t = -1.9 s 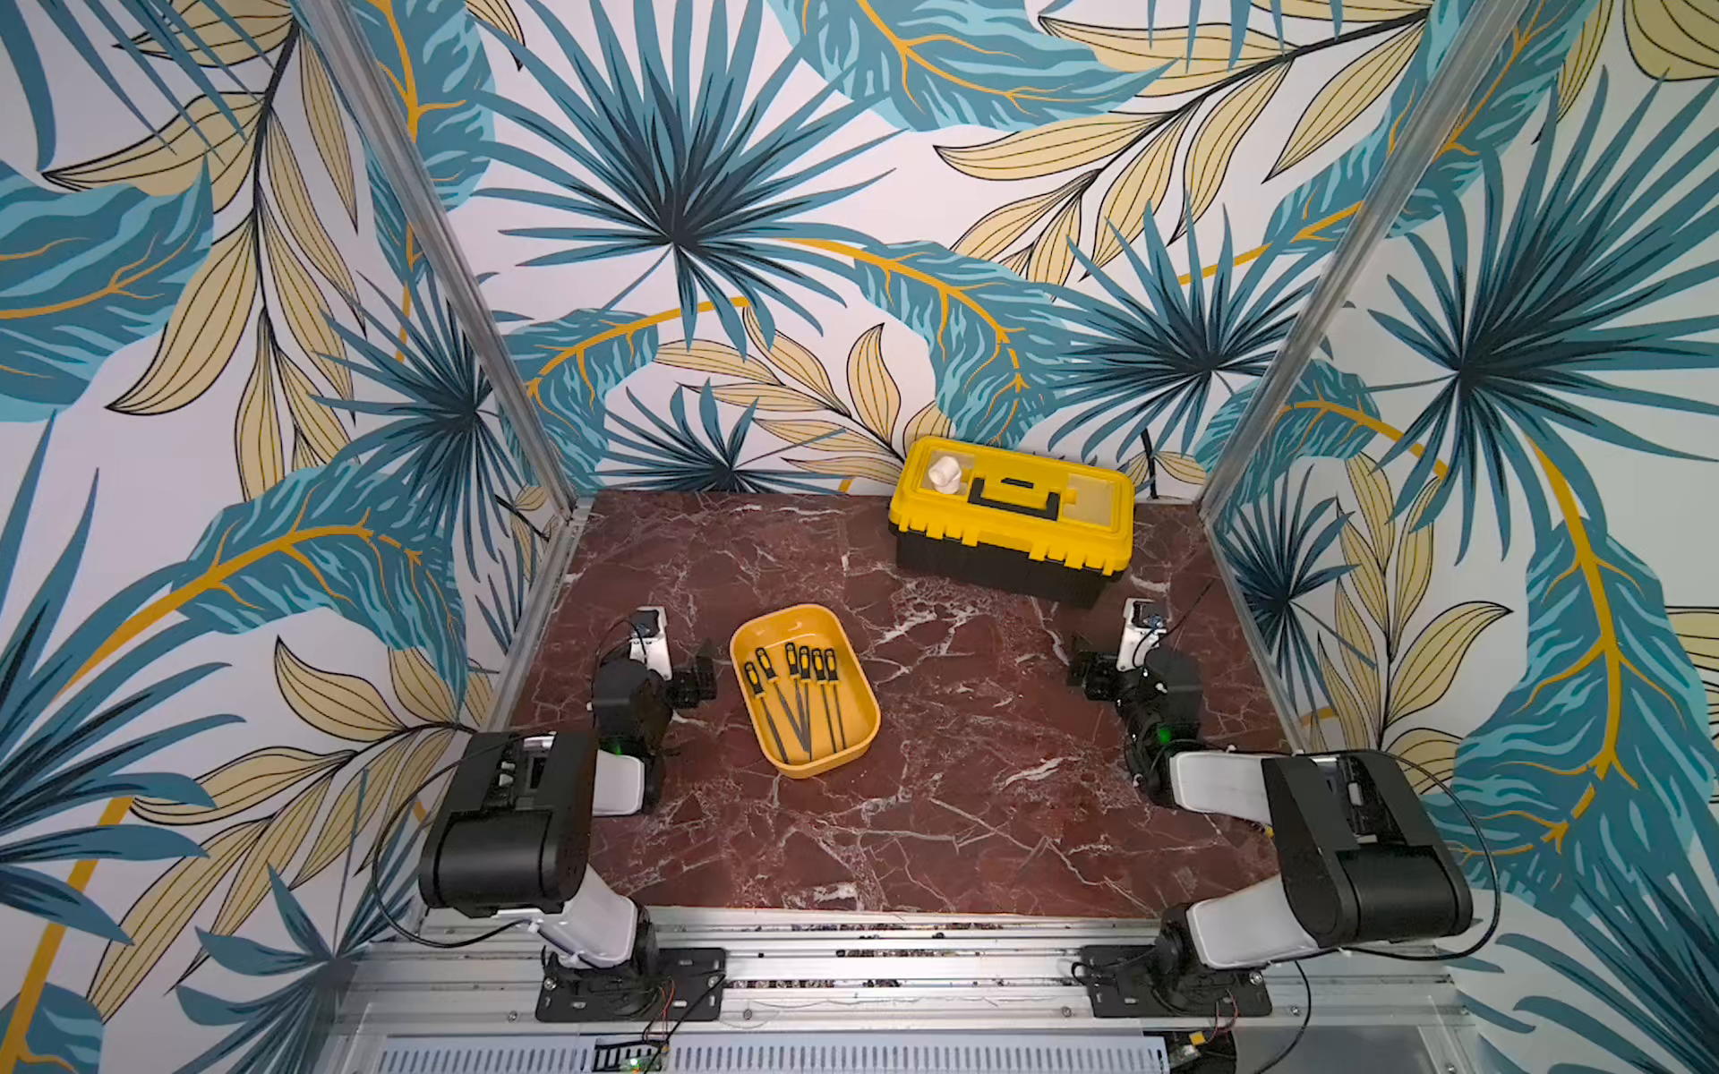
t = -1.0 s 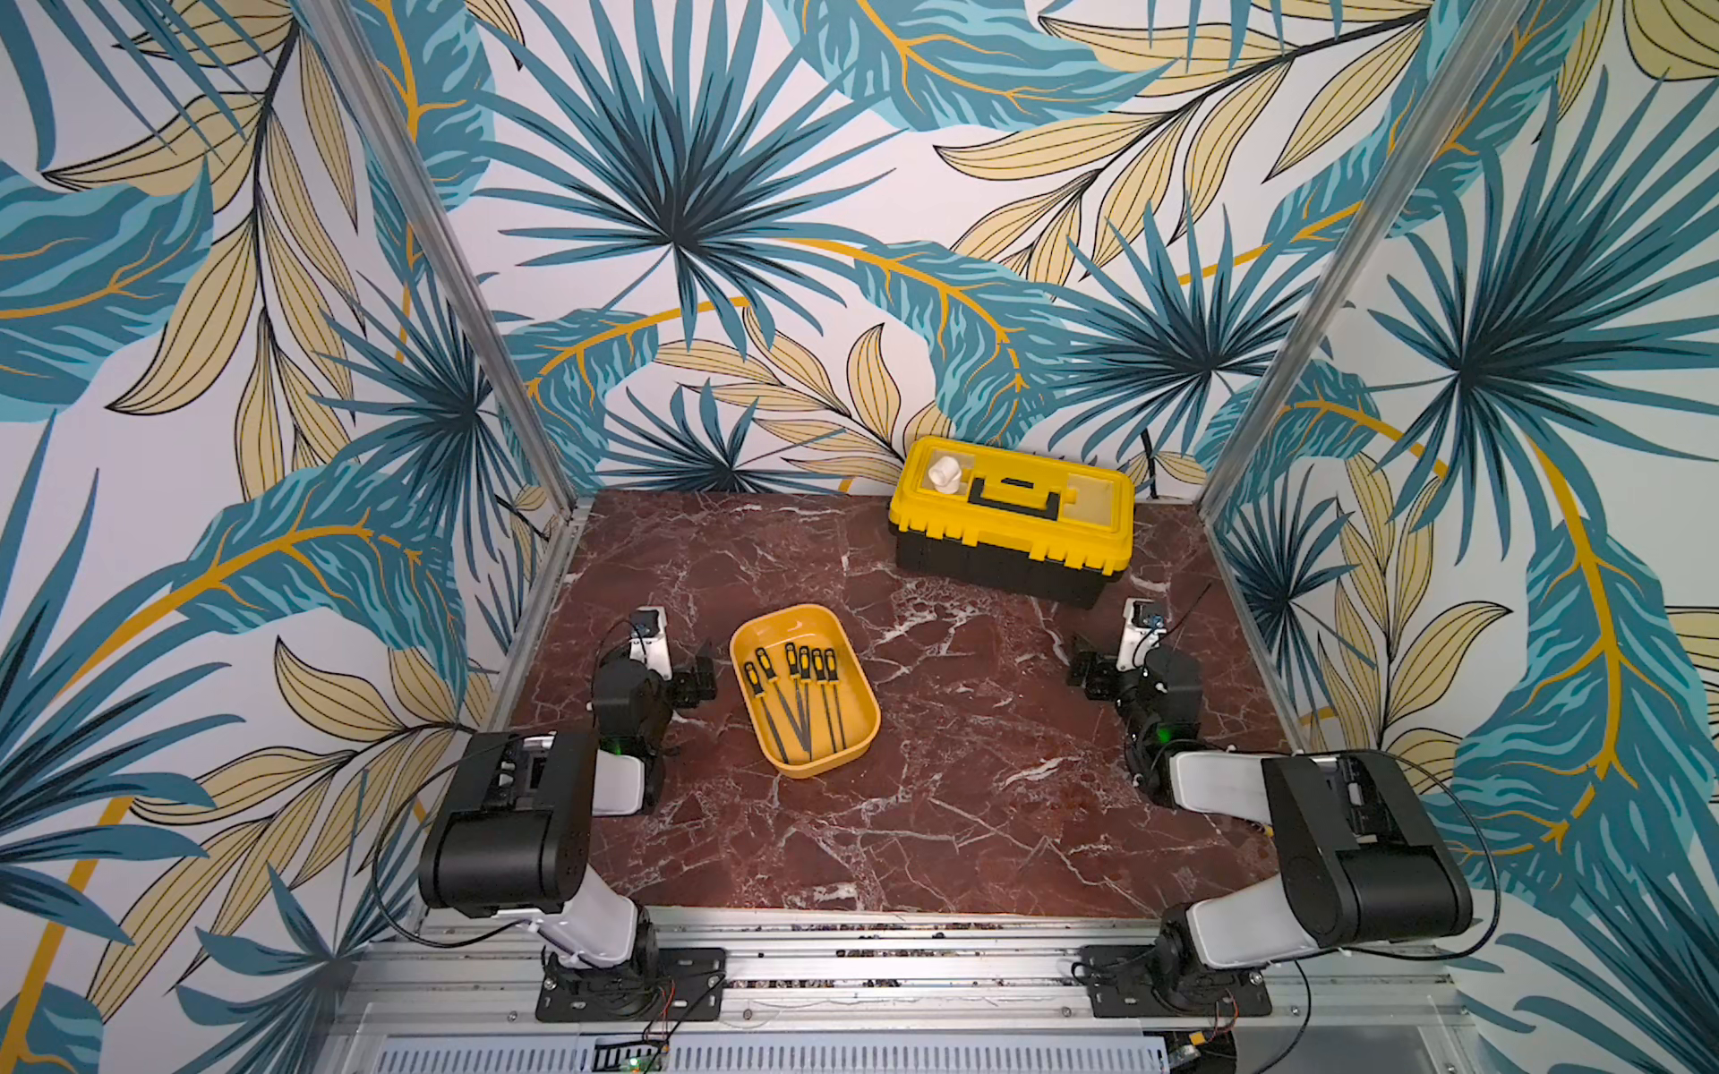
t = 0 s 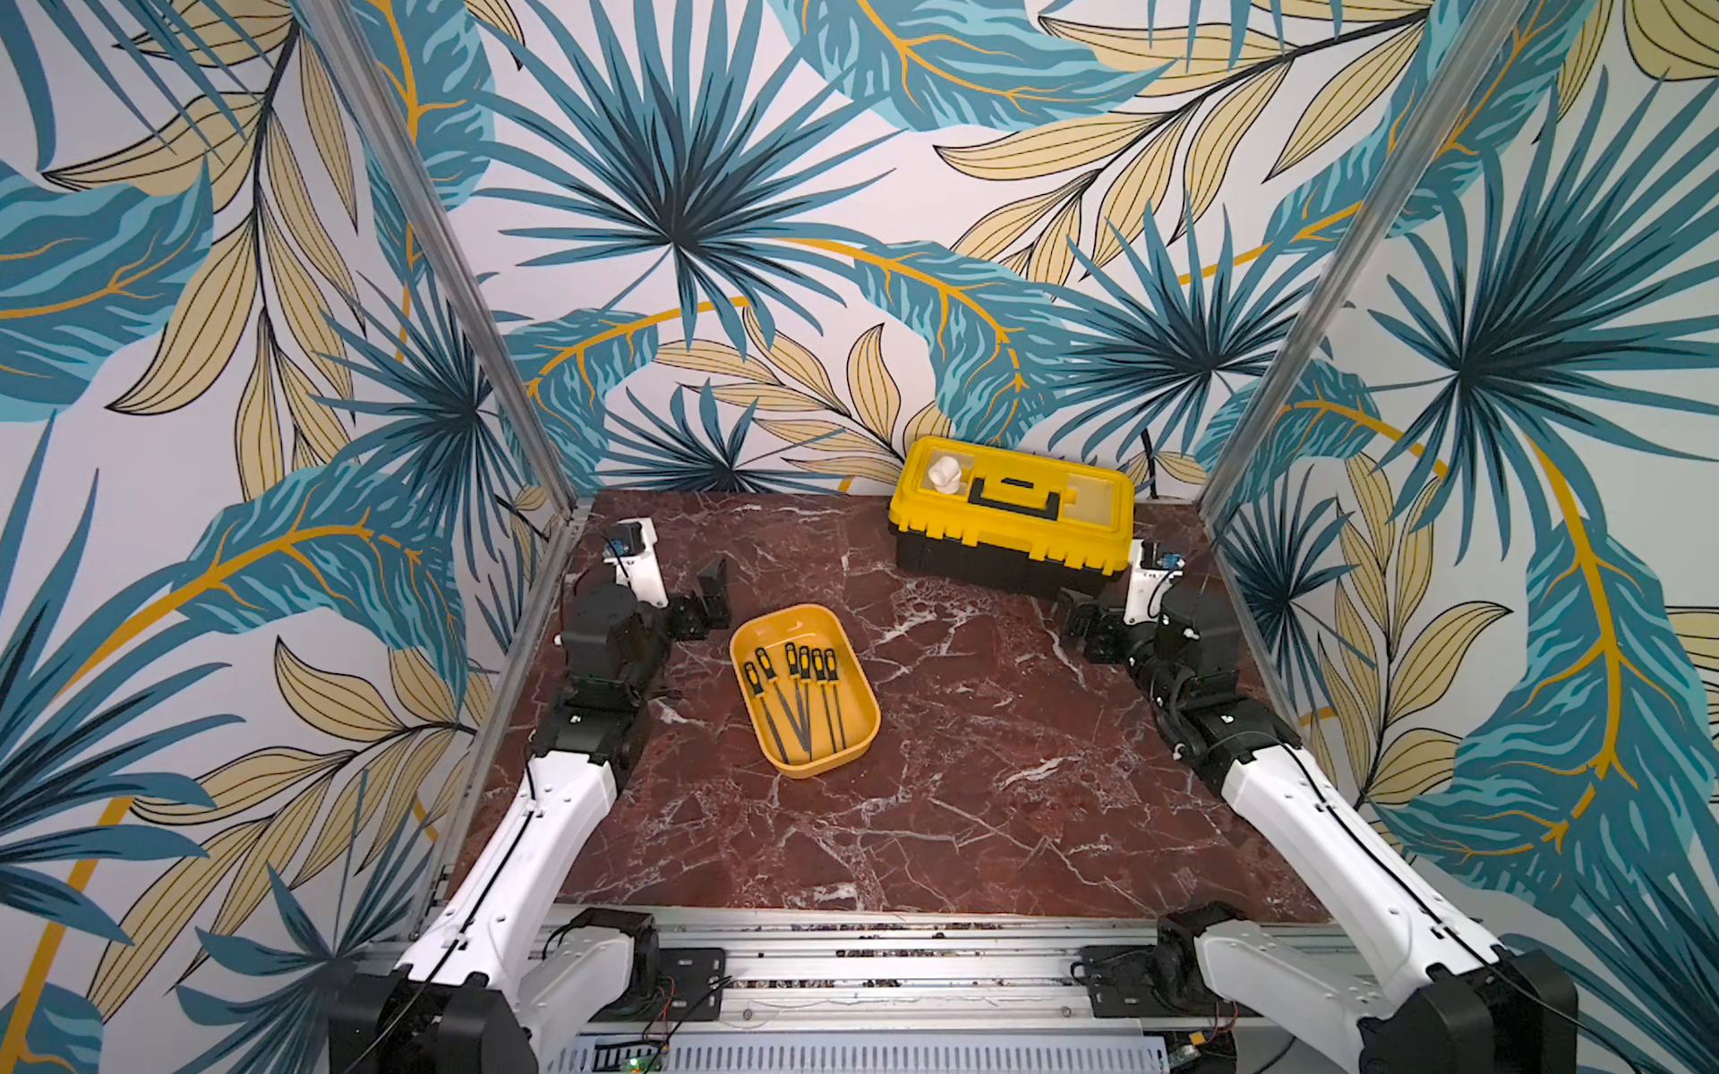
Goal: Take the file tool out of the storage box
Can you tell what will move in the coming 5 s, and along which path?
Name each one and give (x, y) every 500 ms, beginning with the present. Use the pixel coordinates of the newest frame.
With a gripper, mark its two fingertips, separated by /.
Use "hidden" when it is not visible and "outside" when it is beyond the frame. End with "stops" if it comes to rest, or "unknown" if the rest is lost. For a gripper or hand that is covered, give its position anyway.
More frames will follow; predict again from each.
black and yellow handled file: (835, 695) (835, 695) (835, 695) (838, 695) (841, 693) (841, 693) (842, 692) (845, 686) (863, 670) (893, 666) (906, 666)
left gripper: (722, 556)/(626, 558) (827, 639)/(779, 639) (841, 660)/(808, 660) (851, 666)/(827, 669) (849, 663)/(830, 666) (846, 666)/(833, 669) (847, 663)/(836, 666) (851, 650)/(838, 652) (866, 632)/(853, 637) (894, 624)/(883, 632) (906, 619)/(896, 627)
right gripper: (1061, 591)/(1152, 596) (1010, 647)/(1050, 674) (1002, 662)/(1029, 699) (986, 679)/(1015, 725) (986, 685)/(1021, 730) (988, 685)/(1023, 733) (987, 685)/(1022, 733) (981, 687)/(1014, 735) (959, 692)/(991, 736) (932, 697)/(960, 734) (914, 705)/(932, 727)

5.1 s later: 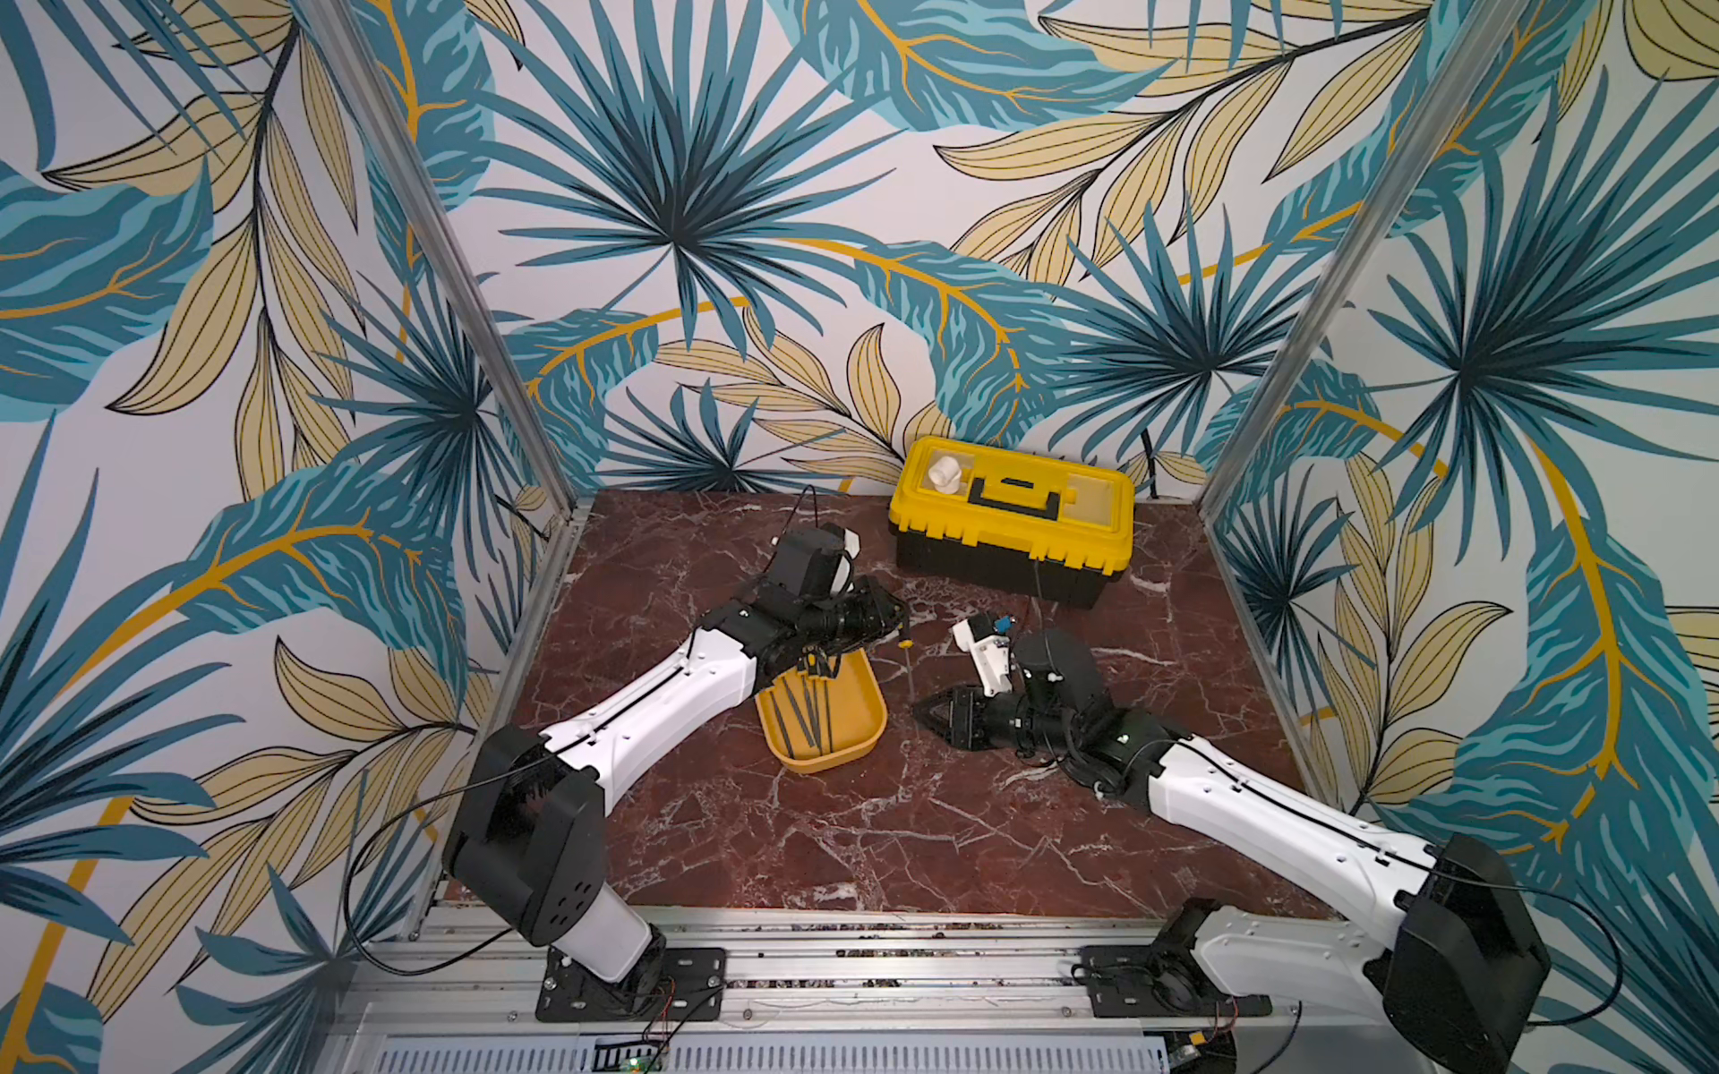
black and yellow handled file: (908, 666) (911, 666) (942, 673) (1001, 687) (1043, 702) (1046, 698) (1042, 695) (1040, 693) (1039, 693) (1039, 693) hidden
left gripper: (908, 618)/(897, 626) (911, 618)/(900, 626) (914, 618)/(889, 633) (907, 631)/(868, 645) (898, 645)/(857, 657) (891, 640)/(848, 653) (886, 647)/(843, 657) (871, 661)/(826, 667) (859, 655)/(814, 661) (850, 657)/(816, 662) (844, 659)/(818, 665)
right gripper: (911, 706)/(927, 725) (913, 709)/(921, 720) (945, 715)/(954, 726) (1004, 727)/(1013, 736) (1040, 728)/(1051, 734) (1041, 719)/(1052, 724) (1036, 717)/(1048, 722) (1033, 715)/(1048, 720) (1021, 698)/(1053, 709) (979, 689)/(1013, 715) (958, 688)/(995, 722)

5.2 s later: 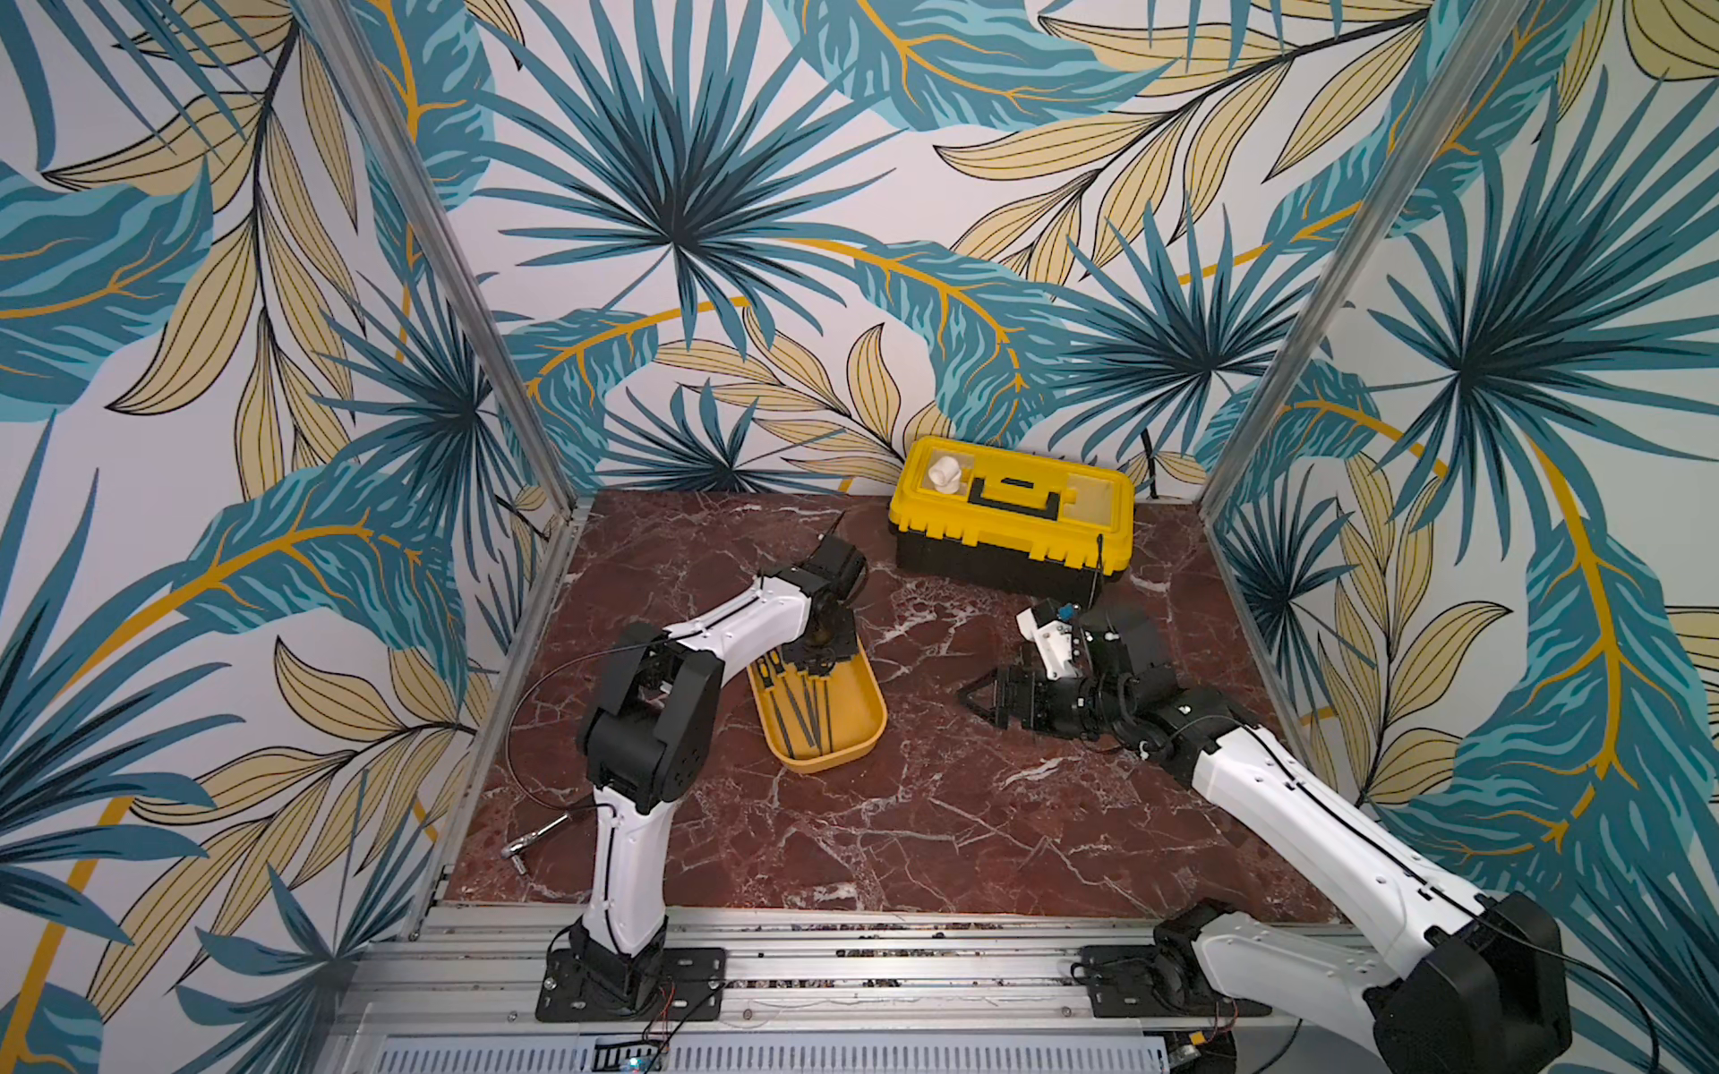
black and yellow handled file: (825, 698) (829, 698) (834, 696) (853, 681) (877, 675) (893, 674) (894, 671) (907, 671) (963, 678) (1009, 686) (1010, 688)
left gripper: (843, 661)/(819, 666) (841, 663)/(826, 666) (841, 661)/(829, 664) (859, 637)/(846, 642) (880, 626)/(868, 632) (893, 623)/(882, 632) (897, 619)/(883, 628) (898, 603)/(870, 616) (878, 611)/(838, 623) (853, 641)/(810, 648) (841, 656)/(798, 661)
right gripper: (956, 690)/(994, 725) (956, 697)/(994, 732) (961, 700)/(998, 735) (949, 704)/(985, 739) (916, 706)/(948, 737) (889, 706)/(913, 729) (891, 706)/(904, 720) (907, 706)/(915, 717) (959, 712)/(968, 720) (1002, 718)/(1013, 723) (1006, 719)/(1017, 724)

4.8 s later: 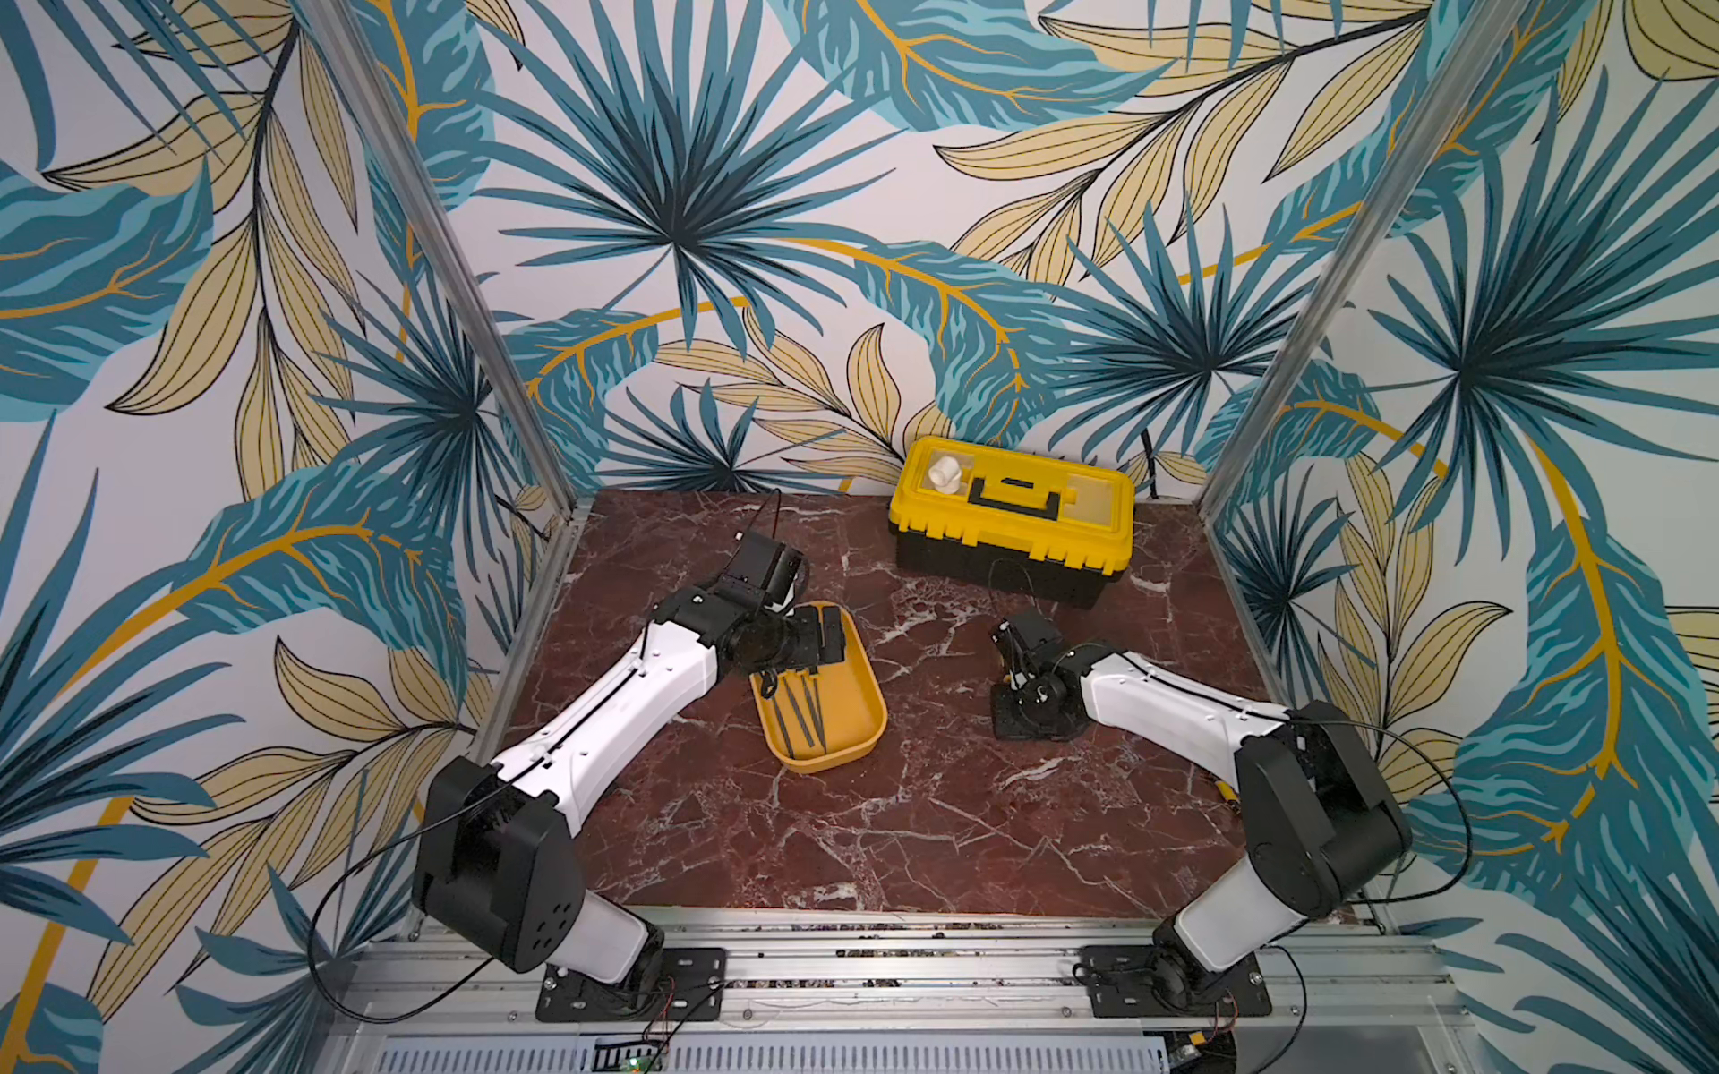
black and yellow handled file: (814, 695) (814, 695) (814, 695) (814, 695) (814, 695) (817, 695) (823, 695) (830, 693) (856, 678) (870, 673) (876, 671)
left gripper: (843, 652)/(800, 658) (838, 661)/(795, 666) (841, 652)/(800, 658) (838, 647)/(806, 655) (835, 650)/(808, 655) (830, 657)/(810, 660) (829, 660)/(814, 662) (833, 658)/(819, 661) (858, 629)/(845, 635) (869, 622)/(858, 630) (874, 620)/(863, 628)
right gripper: (1007, 720)/(1018, 725) (1005, 717)/(1015, 722) (1002, 717)/(1018, 722) (994, 717)/(1026, 725) (967, 685)/(997, 709) (953, 685)/(986, 711) (945, 686)/(979, 713) (943, 687)/(978, 717) (912, 690)/(949, 719) (883, 691)/(916, 717) (874, 694)/(897, 715)

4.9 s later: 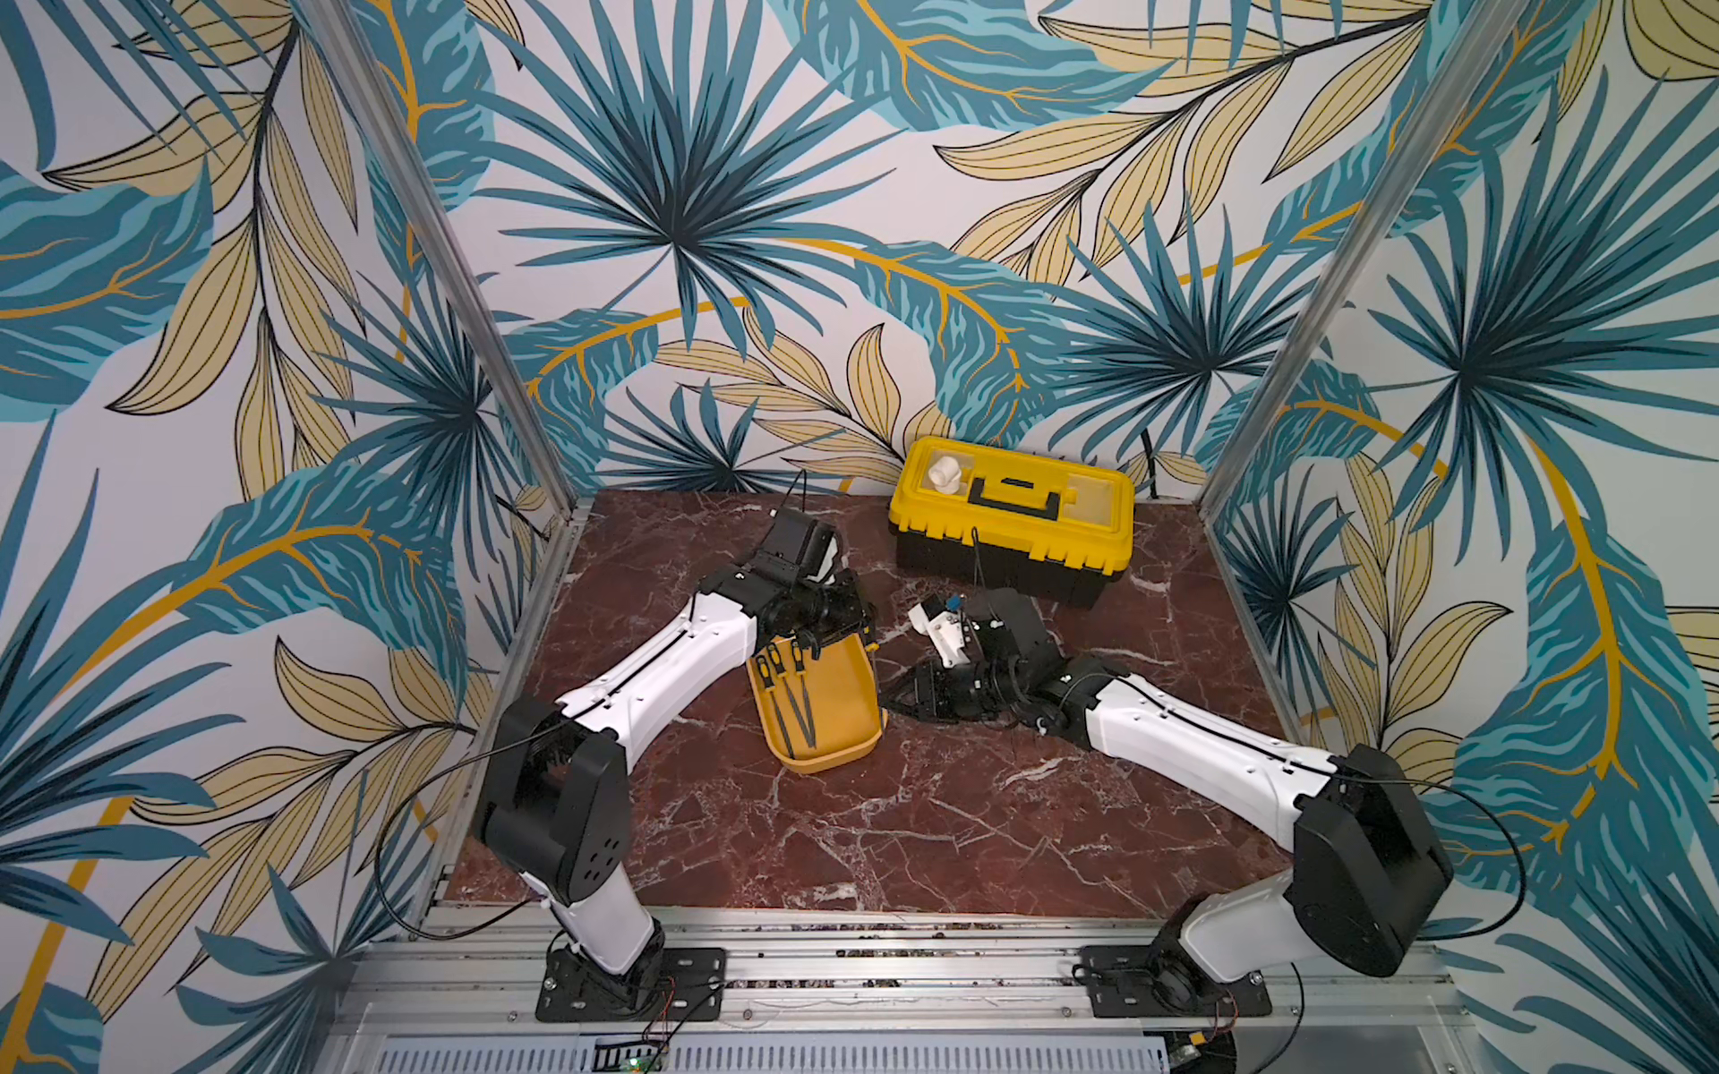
black and yellow handled file: (876, 671) (878, 671) (890, 673) (924, 677) (974, 682) stops
left gripper: (873, 620)/(862, 628) (876, 620)/(865, 628) (878, 616)/(861, 626) (886, 604)/(849, 618) (864, 632)/(824, 638) (855, 637)/(816, 643) (851, 638)/(814, 643) (844, 644)/(808, 649) (829, 655)/(800, 658) (817, 660)/(800, 662) (822, 647)/(808, 649)
right gripper: (876, 693)/(902, 717) (870, 698)/(881, 712) (888, 701)/(896, 712) (927, 709)/(935, 720) (969, 719)/(980, 727) (978, 725)/(988, 731) (977, 726)/(988, 732) (971, 725)/(989, 730) (968, 723)/(997, 730) (961, 703)/(989, 718) (935, 695)/(966, 722)

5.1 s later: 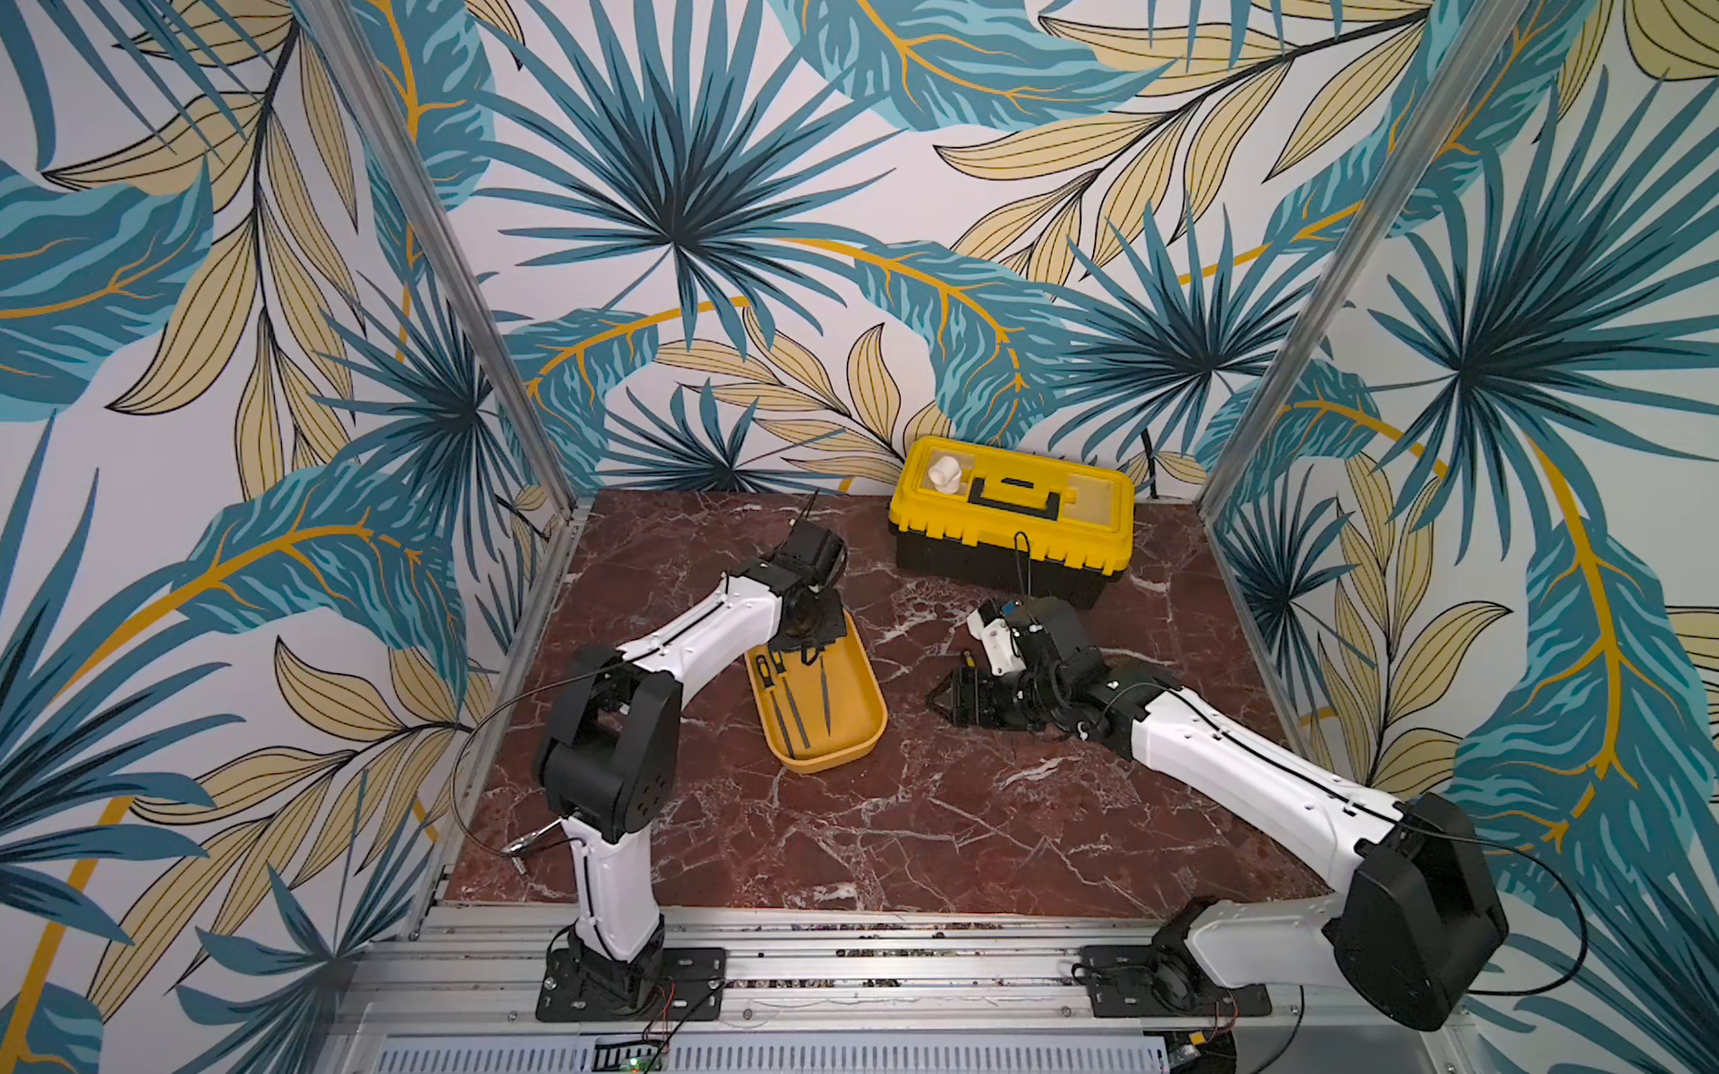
black and yellow handled file: (822, 679) (857, 679) (876, 669) (878, 669) (892, 670) (922, 675) (945, 686) stops
left gripper: (825, 642)/(811, 644) (854, 631)/(841, 636) (870, 620)/(859, 628) (873, 620)/(862, 628) (879, 612)/(857, 625) (875, 612)/(839, 626) (854, 631)/(815, 641) (840, 642)/(800, 647) (833, 644)/(793, 649) (819, 653)/(781, 659) (806, 659)/(772, 665)
right gripper: (927, 695)/(959, 725) (886, 687)/(921, 717) (870, 690)/(892, 712) (876, 693)/(884, 703) (894, 696)/(902, 707) (922, 706)/(931, 715) (945, 717)/(955, 724) (954, 723)/(964, 729) stops

